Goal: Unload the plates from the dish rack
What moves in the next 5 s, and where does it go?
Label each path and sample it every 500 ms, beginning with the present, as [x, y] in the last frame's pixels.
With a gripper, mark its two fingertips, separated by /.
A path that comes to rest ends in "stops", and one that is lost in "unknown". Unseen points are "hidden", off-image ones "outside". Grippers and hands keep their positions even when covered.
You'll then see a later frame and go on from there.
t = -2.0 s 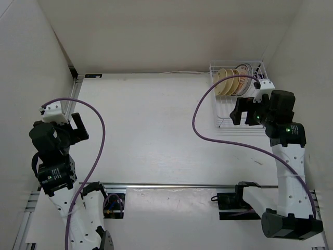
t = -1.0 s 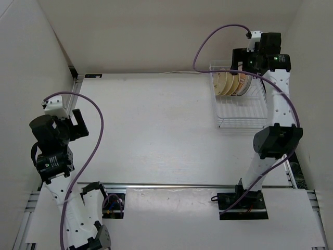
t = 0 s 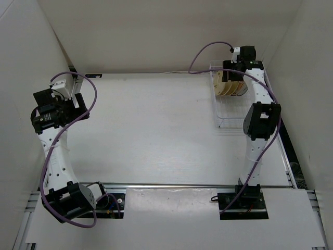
cream plate with floral rim: [220, 82] [220, 82] [220, 82] [220, 82] [220, 82] [221, 82] [223, 81] [226, 66] [203, 85] [169, 114] [159, 115]
robot's left gripper: [69, 116]/[88, 112] [69, 115]/[88, 110] [70, 114]/[88, 109] [70, 114]/[88, 109] [70, 114]/[89, 110] [71, 116]/[89, 112] [72, 117]/[90, 113] [69, 115]/[88, 111] [75, 104]/[95, 106] [104, 118]/[114, 118] [117, 121]/[124, 118]
robot's right gripper: [223, 81]/[234, 80] [223, 79]/[235, 78] [222, 75]/[234, 74] [220, 75]/[231, 73] [219, 80]/[229, 79] [223, 82]/[224, 81] [226, 79]/[227, 79] [239, 66]/[240, 66] [205, 87]/[205, 86] [176, 112]/[176, 112] [158, 113]/[158, 113]

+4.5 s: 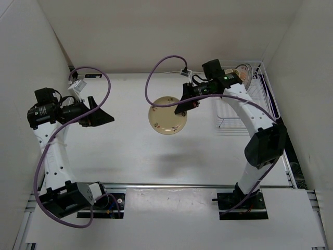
cream plate with floral rim: [168, 115] [159, 115] [150, 116] [144, 116] [133, 108] [113, 94] [105, 92] [107, 95] [108, 98] stops
robot's left gripper: [104, 118]/[114, 118] [118, 121]/[125, 119] [132, 117]/[139, 116] [137, 114]/[137, 114] [132, 110]/[133, 110] [96, 94]/[97, 93] [99, 97]/[99, 96] [100, 100]/[100, 99] [101, 104]/[104, 100] [83, 105]/[90, 99] [84, 94]/[96, 91]
robot's right gripper: [174, 112]/[174, 112] [157, 113]/[158, 113] [153, 112]/[154, 112] [150, 112]/[153, 113] [174, 102]/[183, 100] [206, 99]/[216, 98] [220, 113]/[229, 111] [222, 118]/[231, 118] [222, 116]/[231, 116] [227, 97]/[239, 99] [229, 83]/[245, 84]

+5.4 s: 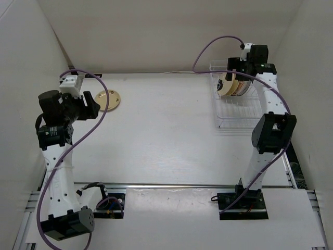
cream plate with dark patch: [226, 82] [226, 82] [226, 82] [226, 82] [226, 81] [224, 70] [201, 78] [161, 107] [147, 113] [138, 117] [135, 118]
robot's left gripper: [85, 105]/[99, 105] [91, 109]/[105, 110] [92, 109]/[106, 110] [92, 109]/[106, 110] [92, 110]/[107, 111] [92, 109]/[108, 111] [110, 109]/[121, 111] [120, 111]/[125, 108] [125, 112]/[129, 109] [126, 111]/[128, 109] [126, 111]/[127, 111]
robot's right gripper: [227, 78]/[243, 77] [225, 79]/[240, 78] [226, 78]/[237, 77] [227, 79]/[234, 79] [231, 78]/[231, 78] [235, 65]/[236, 65] [209, 75]/[209, 75] [165, 105]/[165, 105] [153, 105]/[153, 105] [144, 110]/[144, 110] [142, 110]/[145, 111]

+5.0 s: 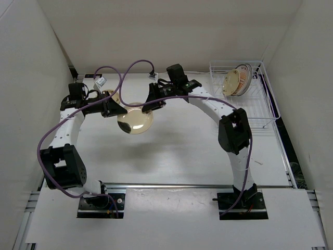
cream plate with dark patch: [135, 118] [126, 111] [108, 94] [106, 96] [105, 98] stops
robot's left gripper: [127, 111]/[127, 111] [119, 110]/[120, 110] [95, 96]/[95, 96] [96, 97]/[97, 97] [95, 97]/[96, 96] [92, 100]/[98, 92] [90, 105]/[98, 96] [90, 87]/[102, 84] [95, 105]/[109, 103] stops
robot's right gripper: [142, 110]/[144, 111] [168, 104]/[177, 104] [194, 112]/[204, 109] [206, 114]/[216, 114] [205, 113]/[215, 114] [205, 112]/[215, 113] [208, 110]/[220, 111] [226, 83]/[240, 83] [230, 76]/[240, 76] [232, 75]/[242, 74] [238, 77]/[241, 76]

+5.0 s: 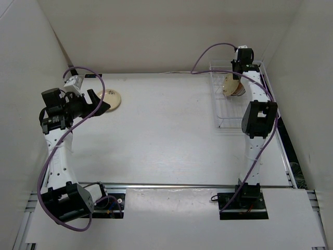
cream plate with floral rim: [231, 82] [232, 82] [234, 71] [191, 86] [156, 106] [145, 111] [137, 114] [136, 113] [133, 106] [119, 98] [109, 96]
robot's left gripper: [96, 107]/[109, 105] [96, 107]/[110, 106] [96, 107]/[109, 105] [101, 108]/[113, 106] [113, 109]/[120, 105] [118, 110]/[124, 106] [125, 110]/[126, 109] [125, 110]/[125, 109] [121, 109]/[122, 108] [103, 90]/[103, 90] [100, 101]/[100, 100]
robot's right gripper: [238, 77]/[241, 76] [240, 77]/[240, 77] [250, 61]/[250, 61] [210, 64]/[210, 64] [164, 99]/[164, 99] [149, 103]/[149, 103] [143, 105]/[143, 105] [143, 104]/[150, 104] [191, 81]/[203, 79] [217, 98]/[230, 97] [220, 101]/[233, 102]

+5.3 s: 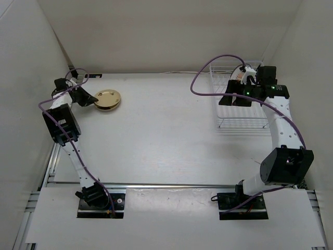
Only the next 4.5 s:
robot's left gripper: [97, 100]/[98, 100] [93, 104]/[100, 96] [88, 102]/[96, 93] [85, 109]/[96, 101] [82, 90]/[95, 84] [102, 104]/[111, 102] [103, 104]/[112, 102] [104, 106]/[112, 103] stops
robot's right gripper: [220, 103]/[232, 104] [219, 103]/[231, 104] [219, 105]/[231, 105] [222, 104]/[235, 105] [245, 79]/[259, 80] [245, 76]/[253, 76] [244, 76]/[252, 76] [245, 76]/[249, 76] [243, 73]/[243, 73] [244, 71]/[244, 71]

